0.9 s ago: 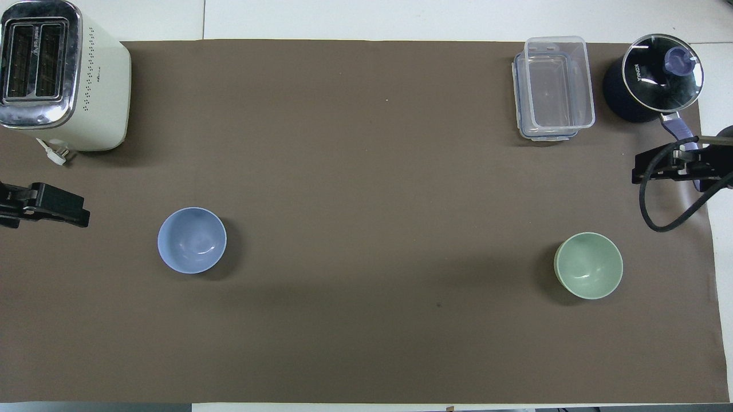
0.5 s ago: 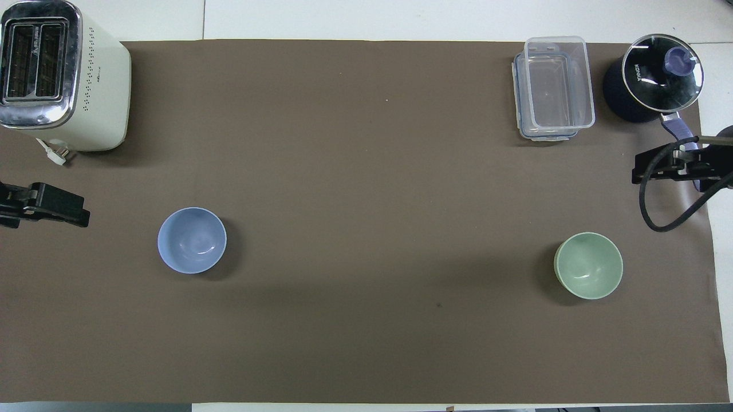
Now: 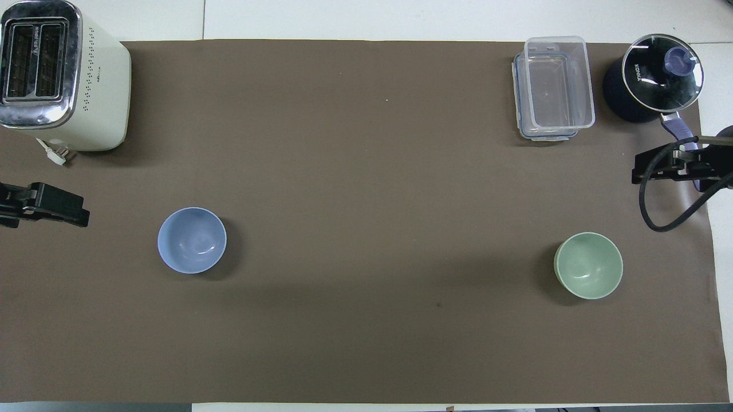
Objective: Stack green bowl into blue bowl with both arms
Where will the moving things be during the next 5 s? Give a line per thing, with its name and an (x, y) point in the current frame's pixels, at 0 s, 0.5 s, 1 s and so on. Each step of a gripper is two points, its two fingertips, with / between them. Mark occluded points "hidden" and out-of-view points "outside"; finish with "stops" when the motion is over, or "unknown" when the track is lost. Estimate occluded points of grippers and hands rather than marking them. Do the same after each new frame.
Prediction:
blue bowl: (192, 240) (192, 240) (192, 240) (192, 240) (193, 240) (215, 220) (317, 234) (364, 247) stops
green bowl: (589, 265) (589, 265) (589, 265) (589, 265) (589, 265) (589, 265) (593, 265) (615, 244) (608, 220) (556, 200) (446, 202)
robot's left gripper: (91, 212)/(25, 214) (141, 219)/(89, 221) (171, 223)/(127, 224) (177, 238)/(140, 236) (167, 244)/(157, 243) (159, 225)/(157, 225) (295, 230)/(293, 230) (335, 249)/(334, 249) (341, 244)/(325, 245) (242, 190)/(195, 200) (108, 200)/(52, 204)
robot's right gripper: (705, 186)/(641, 179) (686, 207)/(629, 198) (662, 243)/(612, 238) (643, 258)/(599, 256) (640, 259)/(598, 260) (625, 263)/(603, 265) (618, 263)/(616, 264) (649, 239)/(647, 239) (654, 218)/(652, 218) (590, 199)/(587, 199) (476, 211)/(473, 210)

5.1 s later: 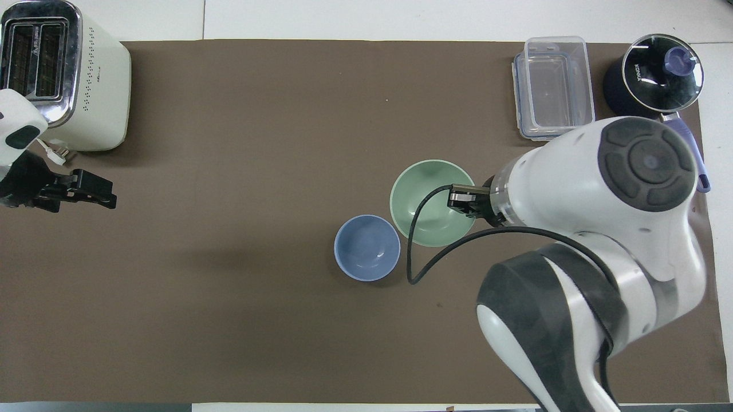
green bowl: (433, 203) (370, 226) (368, 263) (367, 251) stops
robot's left gripper: (102, 200)/(45, 204) (73, 203)/(8, 205) (73, 200)/(8, 202) (65, 204)/outside (65, 208)/outside (73, 207)/(7, 210) (71, 190)/(4, 193) stops
robot's right gripper: (466, 213)/(463, 212) (393, 243)/(390, 243) (400, 264)/(398, 264) (399, 252)/(397, 252) (403, 248)/(401, 248) (399, 247)/(397, 248) (404, 246)/(391, 246) (457, 230)/(411, 226) (564, 205)/(514, 192) (638, 186)/(583, 170) (674, 168)/(615, 154)

